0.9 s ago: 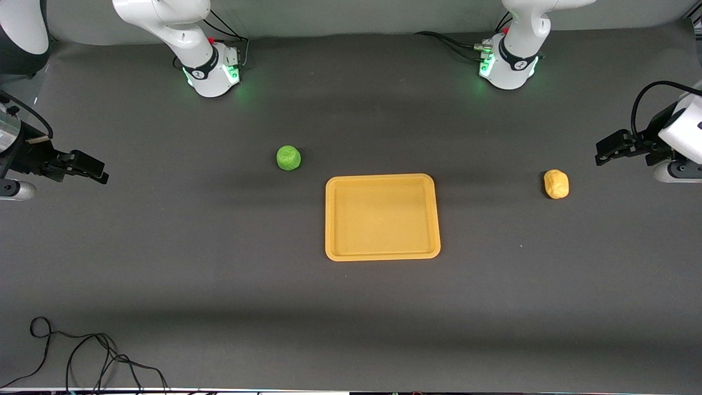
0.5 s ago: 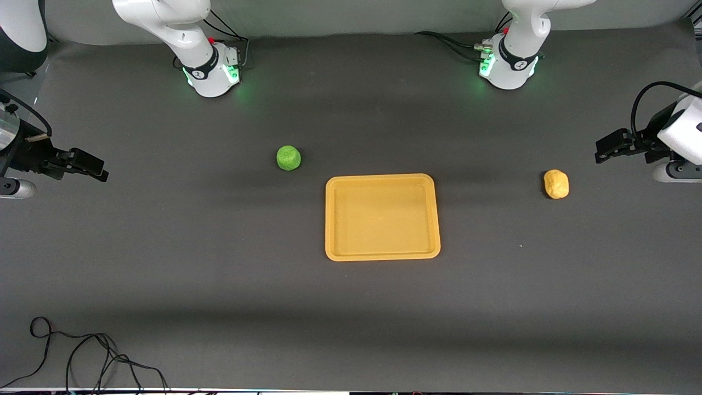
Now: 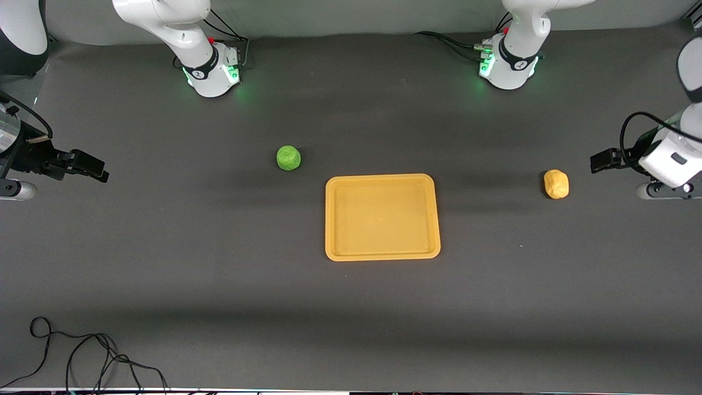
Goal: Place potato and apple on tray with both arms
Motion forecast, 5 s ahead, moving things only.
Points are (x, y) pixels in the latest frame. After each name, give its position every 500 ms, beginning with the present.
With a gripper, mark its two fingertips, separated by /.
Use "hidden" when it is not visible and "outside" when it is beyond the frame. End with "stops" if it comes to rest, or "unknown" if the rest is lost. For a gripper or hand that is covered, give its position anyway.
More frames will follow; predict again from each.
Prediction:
yellow potato: (556, 184) (556, 184) (556, 185) (555, 185) (550, 190) (487, 204) hidden hidden hidden (421, 212) (421, 212)
robot's left gripper: (594, 169)/(637, 167) (575, 168)/(607, 166) (565, 162)/(590, 163) (545, 174)/(567, 176) (544, 180)/(559, 182) (469, 197)/(487, 195) (411, 200)/(427, 198) (404, 206)/(429, 201) (424, 209)/(455, 202) (540, 203)/(578, 197) (606, 170)/(650, 169)
robot's right gripper: (65, 176)/(105, 178) (70, 176)/(110, 178) (100, 176)/(141, 174) (165, 172)/(203, 172) (248, 131)/(284, 132) (260, 106)/(293, 108) (257, 126)/(286, 128) (269, 147)/(296, 148) (272, 154)/(298, 156) (280, 160)/(298, 161) (271, 148)/(292, 150)

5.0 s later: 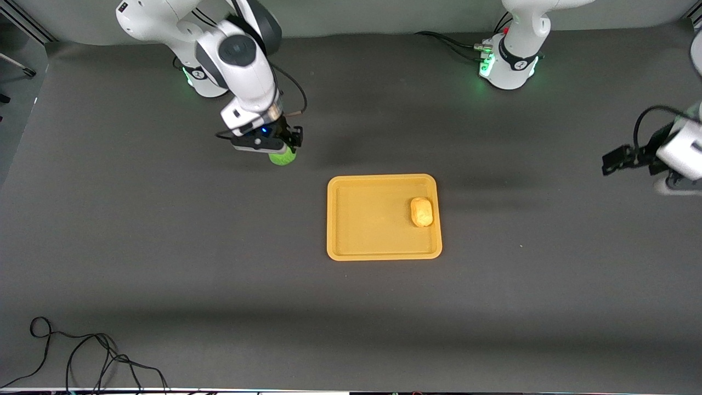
green apple: (282, 153) (296, 150) (357, 174) (386, 200) (381, 216) stops
robot's left gripper: (605, 173)/(648, 172) (592, 161)/(636, 161) (591, 157)/(635, 159) (593, 156)/(638, 157) (593, 155)/(637, 156) (591, 153)/(635, 155) (591, 152)/(635, 155) (596, 154)/(641, 157) stops
robot's right gripper: (272, 149)/(293, 151) (285, 148)/(310, 151) (357, 172)/(382, 176) (377, 198)/(398, 201) (371, 213)/(391, 217) (368, 214)/(396, 220) (349, 181)/(384, 190) (231, 173)/(273, 177) (111, 167)/(153, 168) (52, 167)/(94, 168) (51, 167)/(93, 167)

